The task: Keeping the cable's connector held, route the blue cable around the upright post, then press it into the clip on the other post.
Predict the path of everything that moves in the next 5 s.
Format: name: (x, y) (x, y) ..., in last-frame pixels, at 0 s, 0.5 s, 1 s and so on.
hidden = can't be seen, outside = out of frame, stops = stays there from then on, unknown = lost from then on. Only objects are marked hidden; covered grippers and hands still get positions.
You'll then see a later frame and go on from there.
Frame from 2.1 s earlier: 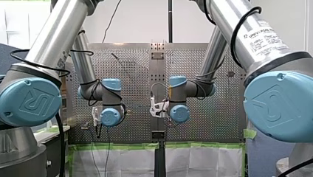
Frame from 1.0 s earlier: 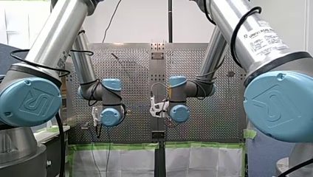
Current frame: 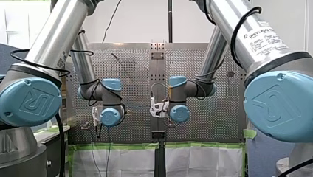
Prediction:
thin blue cable: (110, 134) (110, 134) (110, 134) (107, 132) (106, 127) (107, 123) (105, 116) (103, 109) (101, 103) (97, 97) (92, 90)
robot's left gripper: (123, 108) (123, 108) (123, 108) (120, 104) (118, 98) (117, 90) (116, 79) (115, 64) (111, 53) (104, 44) (103, 43)
robot's right gripper: (168, 104) (168, 104) (168, 104) (173, 112) (174, 113) (168, 98) (161, 78) (157, 63) (152, 60) (150, 49) (148, 42)

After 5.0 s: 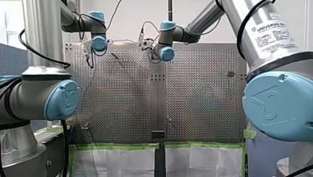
thin blue cable: (92, 90) (89, 91) (92, 96) (97, 103) (104, 106) (107, 108) (114, 111) (116, 113) (115, 113) (116, 113) (119, 113)
robot's left gripper: (103, 43) (99, 42) (102, 54) (106, 63) (107, 65) (108, 70) (111, 75) stops
robot's right gripper: (148, 42) (145, 44) (144, 46) (144, 58) (147, 80) (149, 92) (152, 109) (154, 121) (158, 132) (165, 144) (171, 158)

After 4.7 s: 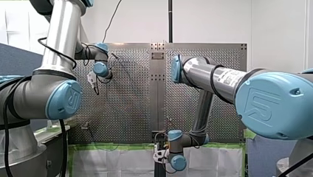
thin blue cable: (117, 113) (119, 113) (121, 112) (122, 111) (122, 111) (123, 108) (123, 106) stops
robot's left gripper: (111, 75) (111, 75) (111, 75) (110, 75) (110, 75) (109, 75) (109, 75) (108, 75) (107, 77) (107, 79) (102, 82)
robot's right gripper: (167, 150) (174, 166) outside (183, 170) (185, 162) (190, 153) (188, 137) (190, 124) (190, 115) (190, 117) (191, 122)

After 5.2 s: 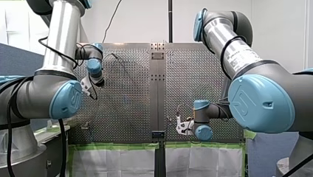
robot's left gripper: (101, 83) (101, 87) (100, 81) (101, 83) (103, 93) (103, 101) (100, 105) (107, 106) (115, 104) (121, 100) (111, 97)

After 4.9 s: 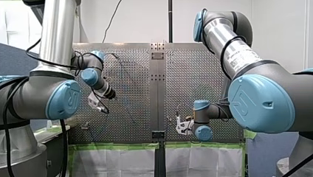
robot's left gripper: (114, 96) (104, 98) (110, 93) (106, 87) (100, 72) (97, 61) (102, 51) (108, 44) (110, 47) (111, 50) (111, 50)

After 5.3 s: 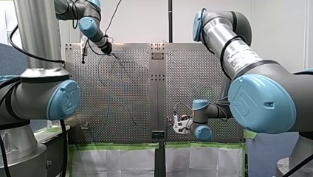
robot's left gripper: (111, 50) (107, 50) (102, 48) (104, 48) (116, 51) (124, 58) (133, 61) (139, 68) (133, 73) (127, 71) (125, 75)

